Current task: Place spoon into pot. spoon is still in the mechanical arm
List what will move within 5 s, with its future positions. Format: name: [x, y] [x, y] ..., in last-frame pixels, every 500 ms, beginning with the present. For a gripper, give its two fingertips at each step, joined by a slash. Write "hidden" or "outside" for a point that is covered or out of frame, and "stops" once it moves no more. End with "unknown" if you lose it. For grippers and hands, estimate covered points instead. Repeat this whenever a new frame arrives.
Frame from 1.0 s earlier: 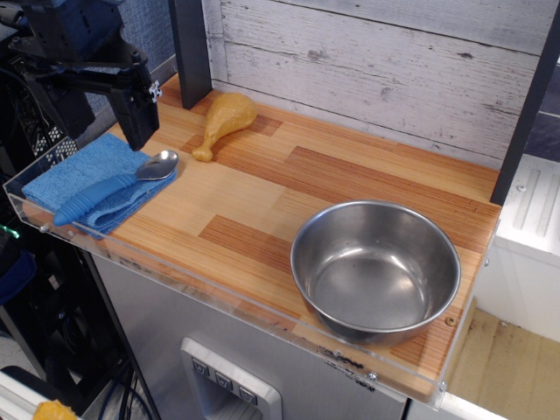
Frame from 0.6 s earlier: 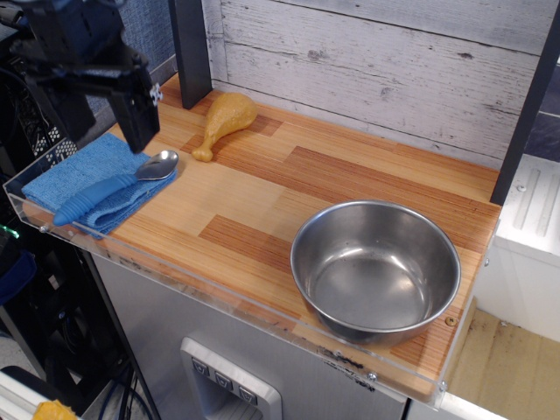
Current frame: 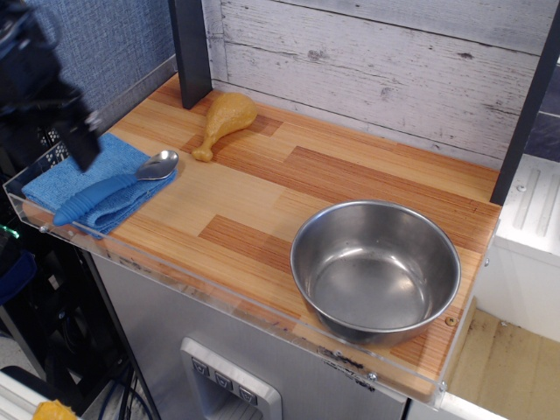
blue-handled spoon: [114, 186] [114, 186] [114, 186] [113, 186] [109, 185] [112, 174] [109, 109] [205, 118] [332, 149] [340, 165] [340, 180]
black robot gripper: [26, 156]/[86, 169] [27, 199]/[84, 215] [40, 202]/[95, 220] [50, 199]/[99, 216] [66, 202]/[97, 216] [69, 194]/[100, 206] [66, 129]/[100, 141] [176, 143]/[212, 151] [297, 175]/[333, 182] [306, 188]/[339, 195] [304, 199]/[347, 208]

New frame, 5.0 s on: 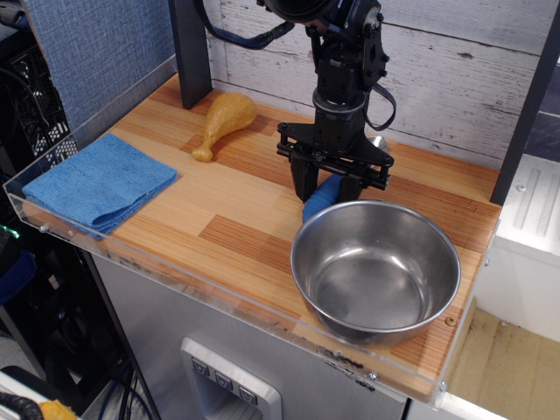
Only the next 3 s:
black robot gripper: [304, 199]/[347, 208] [305, 201]/[363, 210] [305, 203]/[364, 210] [301, 201]/[360, 209] [302, 200]/[363, 207] [304, 200]/[366, 207] [312, 201]/[373, 207]

